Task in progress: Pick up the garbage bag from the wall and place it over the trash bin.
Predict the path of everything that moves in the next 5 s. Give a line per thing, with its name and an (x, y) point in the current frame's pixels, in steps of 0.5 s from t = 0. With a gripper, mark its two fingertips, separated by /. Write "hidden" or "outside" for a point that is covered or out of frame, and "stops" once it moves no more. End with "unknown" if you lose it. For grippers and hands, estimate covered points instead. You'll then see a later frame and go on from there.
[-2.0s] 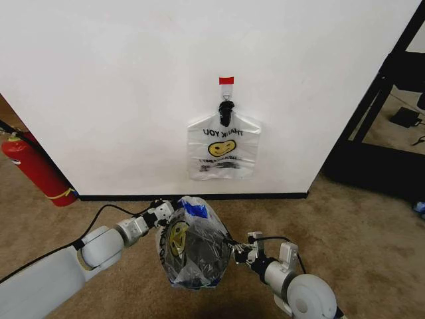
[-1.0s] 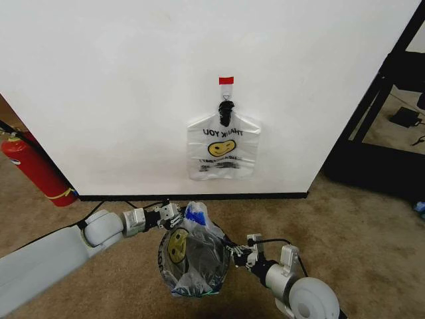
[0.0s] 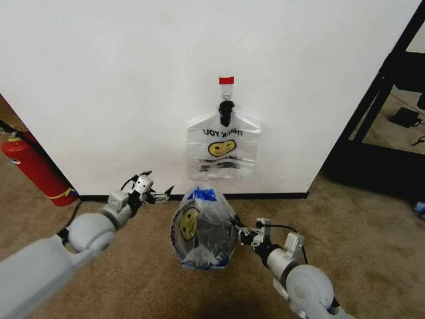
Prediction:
clear smiley plastic bag with blue tape: (204, 230) (209, 222) (209, 221) (207, 220) (208, 219) (206, 217) (199, 224) (191, 227) (193, 228) (195, 229) (196, 230)
red trash bin: (204, 234) (210, 226) (209, 225) (207, 224) (208, 222) (206, 221) (199, 227) (191, 230) (192, 230) (195, 232) (195, 233)
robot's left gripper: (151, 173)/(172, 185) (167, 208)/(190, 212) (172, 215)/(192, 219) (178, 217)/(191, 219) (183, 219)/(186, 219) (181, 214)/(183, 214) (173, 213)/(175, 213) (166, 210)/(167, 211) (169, 211)/(170, 212) stops
robot's right gripper: (235, 220)/(235, 220) (241, 217)/(241, 217) (239, 216)/(239, 215) (236, 215)/(236, 215) (237, 216)/(236, 216) (235, 216)/(234, 216) (243, 219)/(230, 219) (250, 203)/(225, 216) (233, 198)/(214, 219) (223, 199)/(213, 210) (221, 207)/(221, 207)

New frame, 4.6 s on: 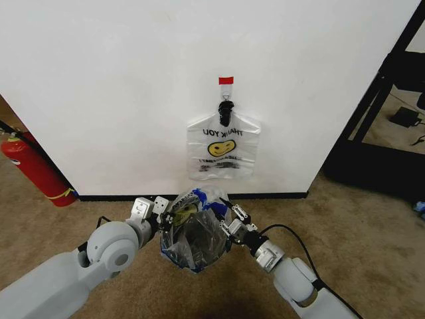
clear smiley plastic bag with blue tape: (196, 229) (196, 231) (198, 233) (203, 239) (211, 241) (218, 244) (219, 244) (206, 237) (199, 222) (201, 214) (205, 214)
red trash bin: (195, 233) (195, 233) (197, 236) (201, 243) (210, 244) (217, 245) (219, 245) (206, 238) (198, 223) (201, 215) (205, 216)
robot's left gripper: (172, 213)/(173, 213) (171, 213)/(172, 213) (175, 213)/(176, 214) (181, 219)/(182, 220) (191, 221)/(192, 222) (199, 221)/(200, 222) (198, 215)/(199, 216) (178, 218)/(179, 218) (171, 203)/(172, 204) (180, 196)/(181, 196) (180, 196)/(181, 196)
robot's right gripper: (221, 201)/(214, 209) (221, 206)/(221, 206) (238, 198)/(238, 198) (238, 197)/(238, 197) (239, 204)/(239, 204) (242, 209)/(242, 209) (246, 211)/(246, 211) (249, 209)/(239, 211) (260, 207)/(238, 210) (222, 209)/(212, 211) (196, 210)/(196, 210)

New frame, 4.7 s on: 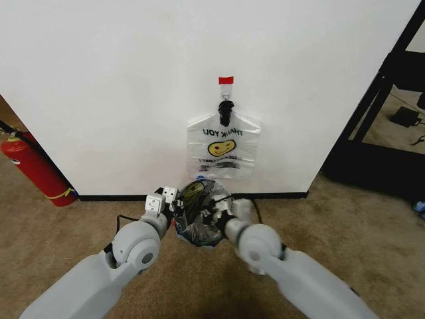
clear smiley plastic bag with blue tape: (203, 213) (207, 216) (212, 218) (215, 221) (213, 224) (208, 226) (205, 226) (212, 225) (216, 228) (214, 231) (214, 231)
red trash bin: (202, 214) (207, 217) (211, 219) (215, 222) (213, 224) (208, 227) (205, 229) (211, 230) (215, 235) stops
robot's left gripper: (180, 196)/(181, 196) (181, 196)/(182, 196) (186, 197)/(187, 198) (189, 200)/(191, 201) (190, 202)/(191, 202) (181, 207)/(182, 207) (178, 212)/(179, 212) (185, 218)/(186, 218) (188, 220)/(192, 219) (174, 217)/(190, 214) (128, 185)/(153, 181)
robot's right gripper: (204, 207)/(199, 207) (191, 209)/(191, 209) (196, 209)/(196, 209) (196, 206)/(196, 206) (198, 208)/(198, 208) (203, 208)/(193, 209) (229, 206)/(208, 208) (283, 191)/(258, 190) (298, 198)/(273, 194) (297, 198)/(272, 193) (305, 199)/(277, 200)

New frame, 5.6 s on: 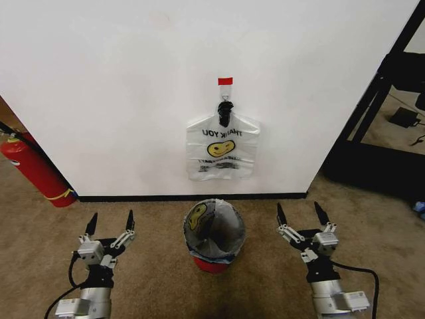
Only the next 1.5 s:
robot's left gripper: (97, 214)/(128, 211) (112, 215)/(143, 214) stops
robot's right gripper: (313, 203)/(281, 206) (326, 205)/(293, 204) stops

